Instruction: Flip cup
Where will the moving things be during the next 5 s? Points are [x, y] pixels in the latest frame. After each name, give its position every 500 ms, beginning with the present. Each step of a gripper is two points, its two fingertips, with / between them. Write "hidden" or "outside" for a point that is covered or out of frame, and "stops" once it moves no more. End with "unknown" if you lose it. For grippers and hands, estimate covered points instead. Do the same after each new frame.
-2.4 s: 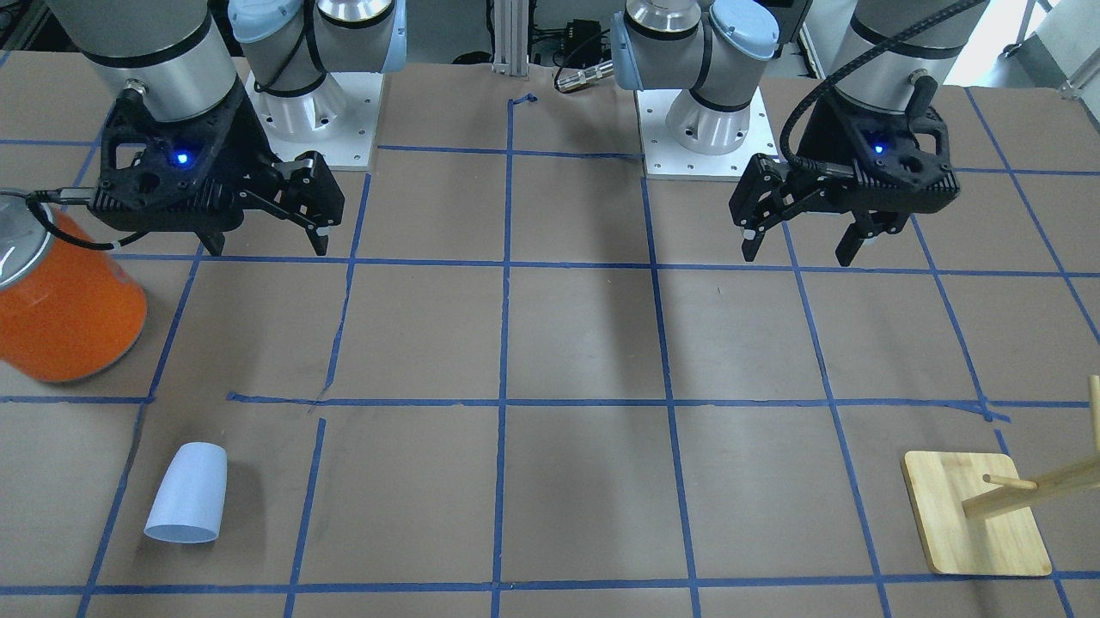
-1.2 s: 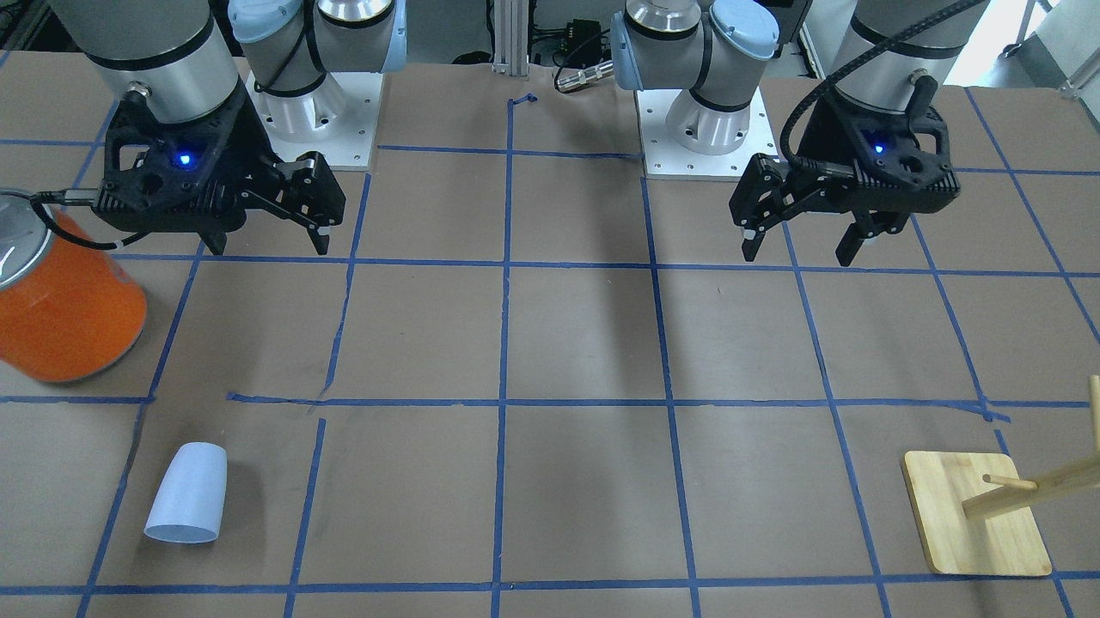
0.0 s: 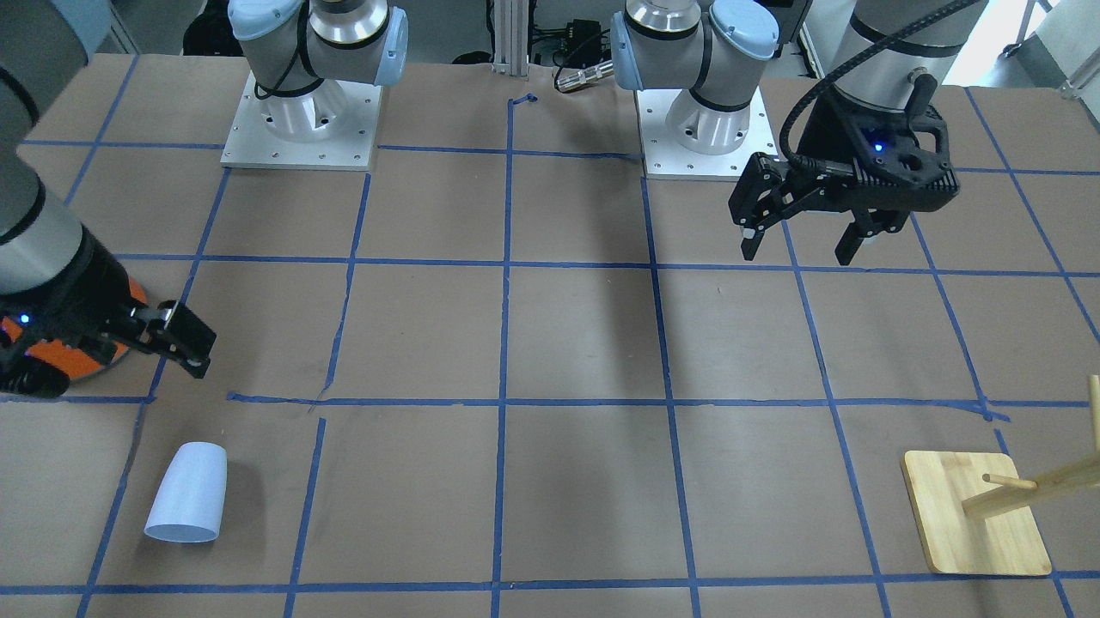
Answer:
light blue cup: [187, 493] [194, 493] [204, 492] [222, 491] [308, 469] [427, 436] [525, 408] [532, 408] [538, 407] [546, 407] [555, 407]
robot's right gripper: [197, 435]/[115, 424] [219, 502]/[150, 493] [230, 503]/[171, 495] [247, 496]/[188, 495] [431, 451]/[373, 472] [542, 396]/[504, 436] [533, 390]/[530, 436] [537, 389]/[541, 435] [546, 386]/[547, 432] [544, 377]/[545, 433] [522, 333]/[512, 391]

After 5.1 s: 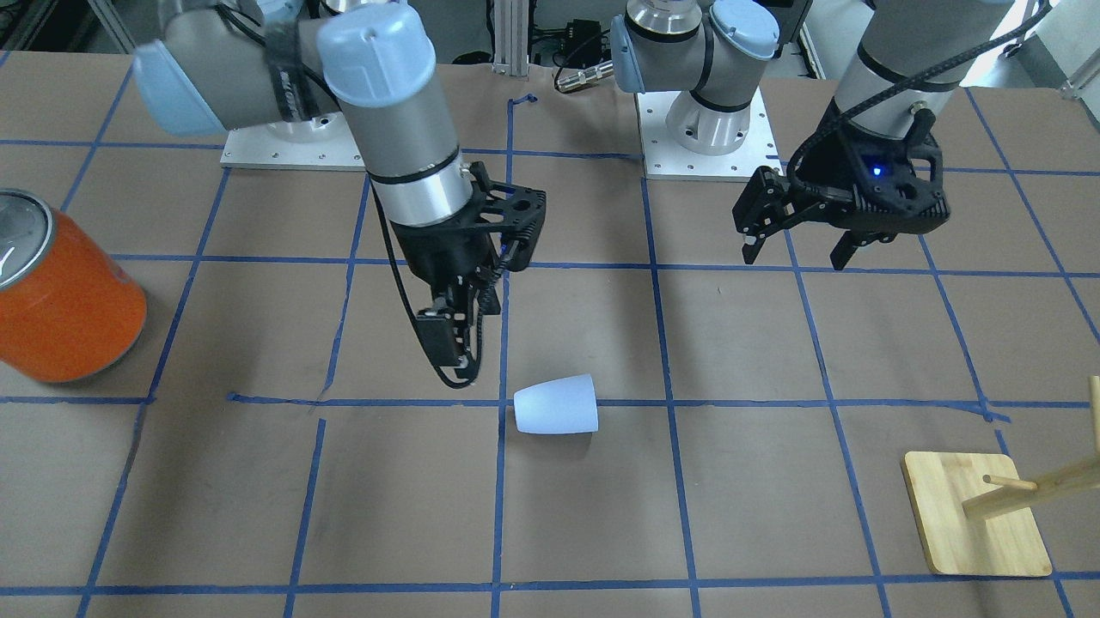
light blue cup: [557, 407] [557, 407] [557, 407] [557, 407] [557, 407] [555, 407] [553, 408] [551, 409] [562, 415] [655, 450] [784, 496]
robot's left gripper: [832, 266]/[751, 259] [749, 320]/[683, 302] [653, 381]/[605, 359] [603, 412]/[559, 388] [585, 413]/[542, 389] [579, 407]/[537, 390] [568, 401]/[530, 390] [546, 399]/[539, 397] [545, 402]/[542, 401] [641, 443]/[638, 443] [757, 486]/[753, 485]
robot's right gripper: [496, 317]/[476, 375] [378, 245]/[308, 292] [353, 201]/[260, 222] [297, 190]/[197, 198] [298, 193]/[207, 188] [348, 196]/[255, 191] [329, 202]/[236, 198] [321, 209]/[227, 207] stops

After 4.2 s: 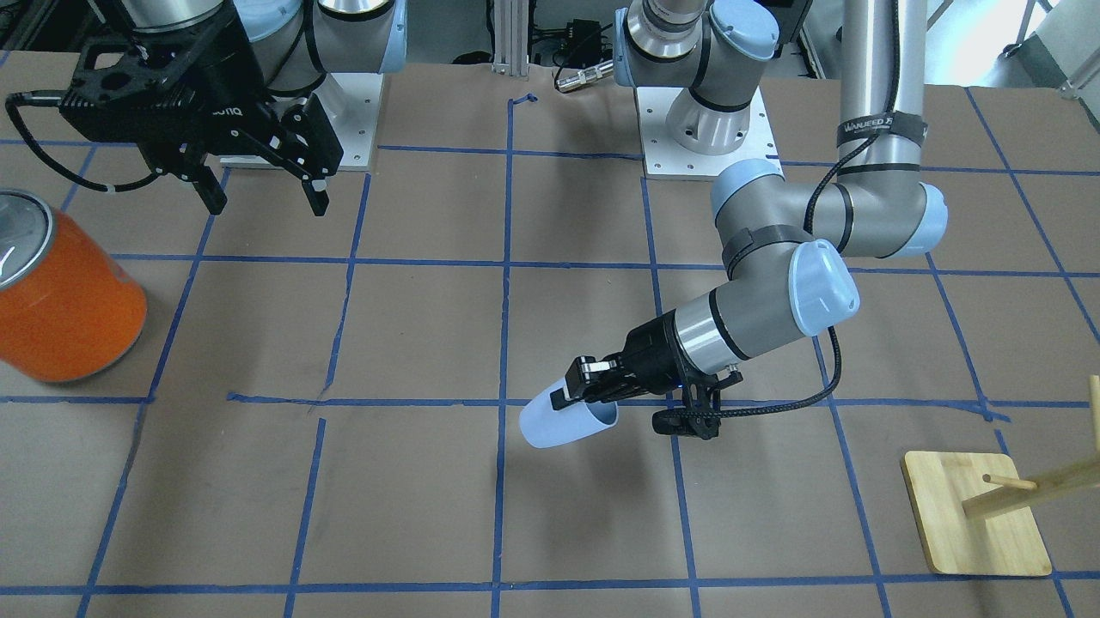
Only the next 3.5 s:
light blue cup: [566, 417] [697, 465] [785, 498] [790, 505] [794, 512] stops
robot's left gripper: [565, 412]/[562, 412] [686, 459]/[682, 459] [771, 494]/[767, 494] [776, 507]/[772, 506] [779, 505]/[762, 501] [820, 445]/[745, 433] [836, 294]/[749, 284] [824, 222]/[735, 212]

